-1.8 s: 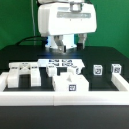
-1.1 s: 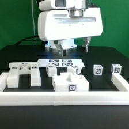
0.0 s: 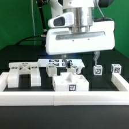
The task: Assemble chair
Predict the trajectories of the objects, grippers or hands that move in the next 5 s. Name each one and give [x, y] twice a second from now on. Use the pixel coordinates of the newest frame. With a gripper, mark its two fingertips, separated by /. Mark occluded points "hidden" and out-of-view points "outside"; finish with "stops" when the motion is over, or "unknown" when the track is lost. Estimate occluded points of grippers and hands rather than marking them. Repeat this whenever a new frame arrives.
white chair seat: [70, 83] [70, 83] [69, 83] [67, 83] [68, 83] [71, 83] [86, 86] [103, 88] stops
gripper: [70, 68]/[91, 66] [70, 79]/[90, 76] [70, 83]/[89, 80] [78, 81]/[81, 81] [79, 81]/[80, 81] [84, 81]/[85, 81] [99, 84]/[100, 84] [116, 86]/[117, 86] [114, 86]/[115, 86] [97, 84]/[118, 82] [83, 73]/[103, 70]

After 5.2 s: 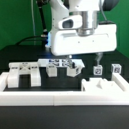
gripper: [73, 68]/[93, 66] [65, 65]/[84, 63] [61, 65]/[80, 65] [63, 65]/[80, 66] [59, 66]/[75, 67] [59, 65]/[75, 66] [62, 64]/[78, 65] [62, 66]/[78, 68] [65, 69]/[81, 70] [67, 70]/[78, 71] [69, 70]/[77, 71]

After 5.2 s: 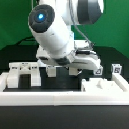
white chair leg: [76, 69] [79, 62] [78, 58] [79, 57] [81, 56] [92, 56] [106, 60] [110, 63] [112, 66] [113, 69] [114, 71]
gripper: [72, 68]/[79, 69] [74, 61]/[82, 61] [74, 60]/[83, 59] [74, 57]/[83, 56] [79, 51]/[89, 50] [85, 51]/[95, 51] [101, 55]/[112, 54] [106, 60]/[117, 60] [106, 62]/[116, 61] [107, 65]/[118, 64] [108, 67]/[119, 67]

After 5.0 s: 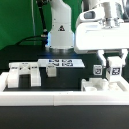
white chair leg: [114, 71] [115, 73] [115, 75] [115, 76] [115, 76] [115, 76] [115, 75] [115, 75] [115, 75] [115, 75] [116, 75]
gripper: [108, 67]/[119, 67] [110, 67]/[120, 67] [110, 71]/[121, 70] [110, 72]/[120, 72] [109, 72]/[119, 72] [103, 72]/[124, 71] [101, 64]/[124, 63] [102, 66]/[125, 64] [102, 67]/[124, 64] [105, 68]/[123, 66] [109, 68]/[119, 67]

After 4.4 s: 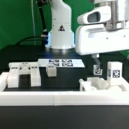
white chair seat: [101, 88] [102, 88] [104, 87] [107, 87] stops
white chair leg: [115, 75] [116, 75] [116, 75] [119, 75] stops
gripper: [103, 69]/[125, 66] [109, 68]/[119, 67] [111, 67]/[122, 67] [115, 67]/[124, 68] [112, 67]/[127, 69] [109, 68]/outside [108, 69]/outside [108, 70]/outside [114, 69]/[123, 68] [114, 69]/[125, 69] [114, 69]/[124, 69]

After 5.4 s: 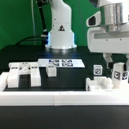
gripper: [115, 69]/[124, 70] [109, 69]/outside [108, 70]/outside [110, 70]/outside [112, 70]/[128, 68] [115, 69]/[126, 68] [115, 69]/[125, 69] [117, 68]/[126, 70] [112, 68]/outside [108, 69]/outside [109, 70]/outside

